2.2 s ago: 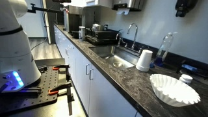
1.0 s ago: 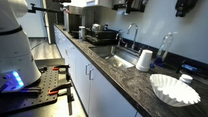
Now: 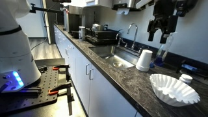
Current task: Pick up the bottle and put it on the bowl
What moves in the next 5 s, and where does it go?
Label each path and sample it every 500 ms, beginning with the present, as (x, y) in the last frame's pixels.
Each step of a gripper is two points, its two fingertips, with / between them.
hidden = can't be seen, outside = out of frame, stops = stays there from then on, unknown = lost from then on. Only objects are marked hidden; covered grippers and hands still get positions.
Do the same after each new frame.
gripper: (163, 43)/(151, 41) (163, 42)/(151, 40) (167, 57)/(156, 52) (176, 68)/(165, 61) (190, 70)/(179, 63) (192, 73)/(181, 65) (189, 76)/(179, 68) (188, 85)/(178, 76) (194, 81)/(183, 71) (189, 79)/(179, 70) (189, 83)/(179, 74)

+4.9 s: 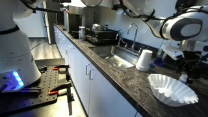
small white bottle with blue label: (184, 82) (184, 81) (183, 81) (187, 73) (190, 65) (192, 57) (176, 57) (166, 64) (165, 74) (168, 84) (168, 88)
gripper: (189, 83)/(179, 73) (189, 85)/(179, 75) (186, 85)/(181, 79) (194, 78)/(188, 73) (203, 69)/(194, 64) (198, 60)/(189, 55) (181, 60)/(172, 56) (170, 67)/(163, 63) (167, 78)/(161, 73) (171, 89)/(166, 82) (171, 93)/(166, 87)

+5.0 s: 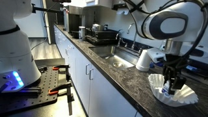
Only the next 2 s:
gripper: (171, 93)/(166, 87) (172, 95)/(166, 86) (179, 91)/(170, 79) (187, 74)/(175, 64) (174, 63)/(161, 56)

